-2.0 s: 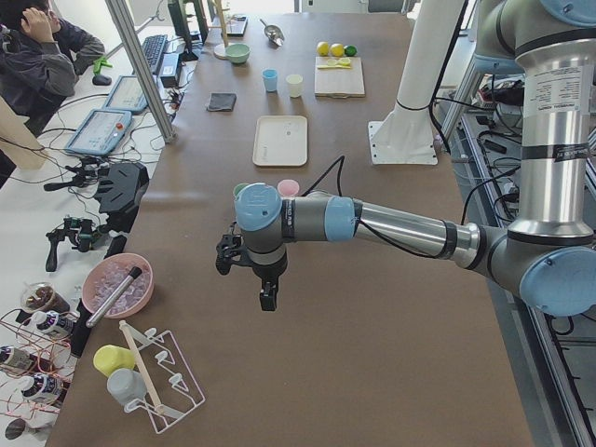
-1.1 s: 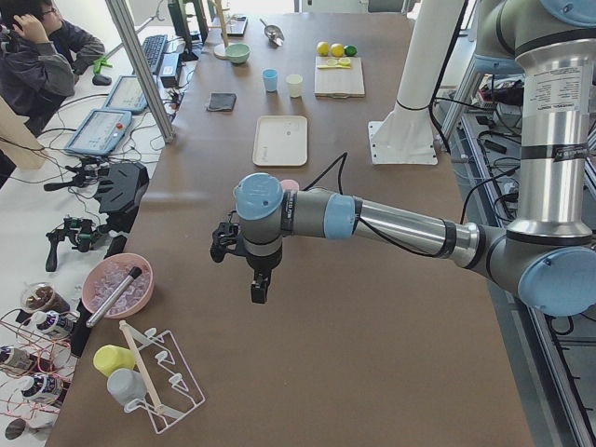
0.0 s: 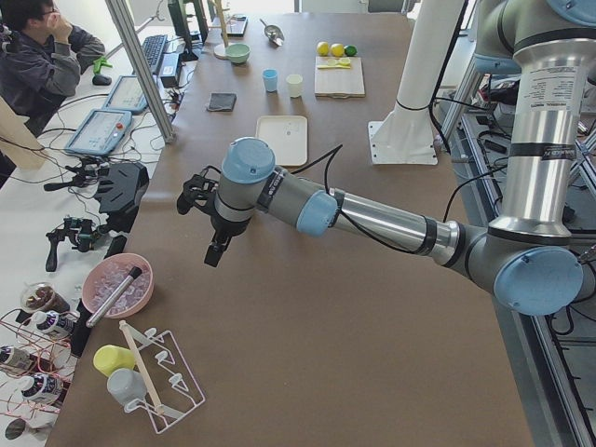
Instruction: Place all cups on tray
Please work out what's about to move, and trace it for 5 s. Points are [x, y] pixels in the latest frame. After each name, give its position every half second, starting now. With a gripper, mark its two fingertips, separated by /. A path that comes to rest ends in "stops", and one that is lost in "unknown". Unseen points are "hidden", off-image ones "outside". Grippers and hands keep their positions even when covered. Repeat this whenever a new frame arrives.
green cup: hidden [245, 197] [245, 197] [245, 197] [245, 197] [245, 197] [245, 197] [242, 184] [234, 155] [249, 142] [264, 139]
robot's left gripper: [213, 261]/[229, 231] [202, 236]/[221, 210] [209, 219]/[228, 195] [227, 207]/[239, 184] [229, 198]/[238, 177] [230, 202]/[238, 184] [238, 205]/[243, 193] [239, 196]/[239, 195] [231, 164]/[231, 163] [243, 144]/[243, 143] [266, 146]/[266, 146]
robot's right gripper: outside outside outside [277, 19]/[277, 12] [277, 30]/[278, 23] [277, 31]/[278, 25] [278, 32]/[279, 25] [278, 32]/[279, 25] [280, 37]/[285, 31] [282, 46]/[287, 40] [277, 53]/[282, 45]

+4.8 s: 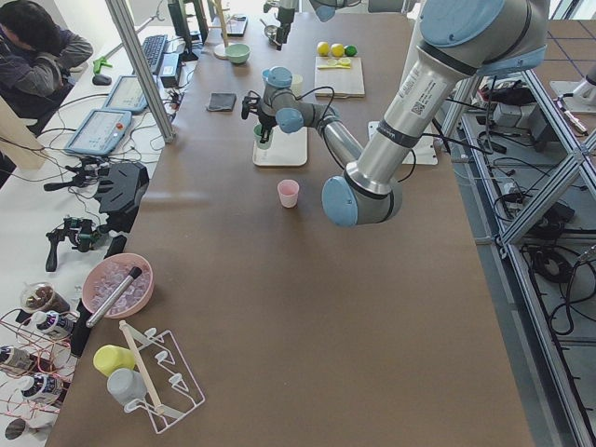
green cup: [264, 137] [264, 143] [264, 148] stops
blue cup: [270, 80] [270, 80] [270, 80] [270, 80] [270, 80] [270, 80] [270, 80] [270, 87] [269, 96] [268, 106] [268, 112]
robot's left gripper: [262, 143]/[262, 143] [265, 152]/[265, 151] [262, 154]/[262, 151] [247, 147]/[251, 129] [240, 149]/[245, 130] [240, 151]/[245, 132] [239, 149]/[244, 130] [245, 172]/[252, 153] [261, 218]/[268, 197] [270, 212]/[273, 190] [273, 205]/[275, 183]
robot's right gripper: [280, 50]/[285, 44] [274, 54]/[279, 46] [274, 54]/[278, 46] [273, 57]/[277, 49] [271, 66]/[275, 58] [273, 73]/[276, 66] [274, 74]/[275, 73] [266, 72]/[266, 72] [263, 80]/[264, 80] [272, 97]/[272, 97] [272, 108]/[273, 108]

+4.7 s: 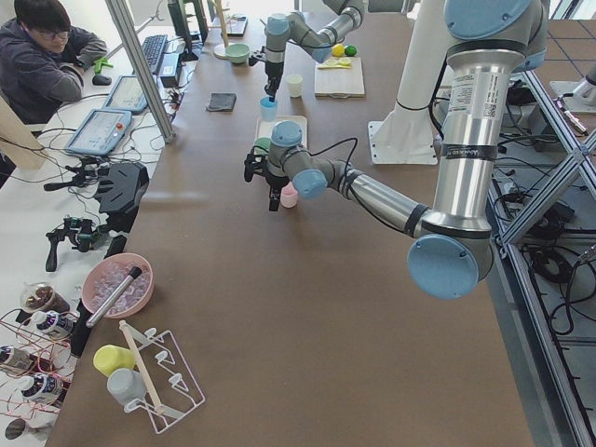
pink cup: [289, 193] [289, 193] [289, 193] [287, 184] [284, 172] [284, 153] [285, 132] [288, 134] [291, 135] [293, 137] [294, 139]
robot's left gripper: [272, 210]/[274, 188] [273, 202]/[275, 181] [281, 203]/[283, 183] [287, 207]/[288, 193] [284, 187]/[284, 186] [279, 153]/[279, 152] [285, 140]/[285, 139] [288, 136]/[288, 136] [291, 139]/[291, 139] [294, 145]/[294, 145] [295, 147]/[295, 146]
robot's right gripper: [272, 102]/[272, 102] [272, 110]/[273, 109] [265, 104]/[271, 97] [262, 78]/[268, 70] [271, 59]/[275, 50] [281, 63]/[284, 53] [286, 75]/[289, 65] [290, 80]/[293, 70] [294, 82]/[296, 75] [296, 78]/[296, 78] [294, 73]/[294, 73]

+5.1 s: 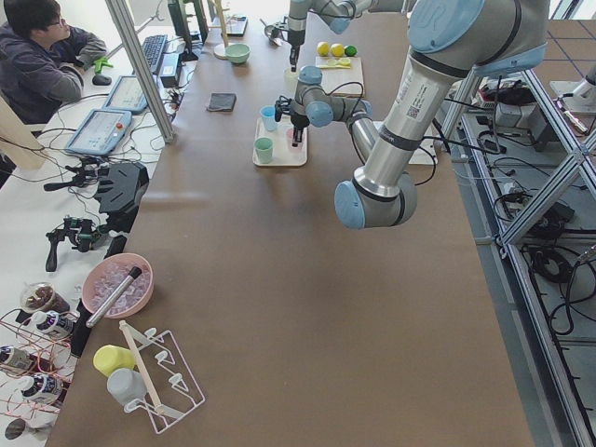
cream cup: [292, 80] hidden hidden hidden hidden hidden hidden hidden hidden [291, 117] [291, 117]
robot's left gripper: [294, 146]/[294, 146] [286, 149]/[286, 140] [275, 147]/[276, 130] [269, 150]/[272, 132] [269, 151]/[272, 133] [268, 152]/[271, 134] [259, 169]/[265, 150] [233, 236]/[247, 213] [246, 319]/[261, 288] [259, 334]/[270, 301] [264, 337]/[276, 304]
robot's right gripper: [294, 72]/[294, 72] [296, 75]/[297, 75] [303, 91]/[303, 90] [298, 100]/[298, 100] [294, 107]/[294, 107] [288, 106]/[292, 100] [275, 78]/[280, 69] [273, 37]/[273, 27] [289, 9]/outside [302, 10]/[301, 0] [305, 11]/[304, 2]

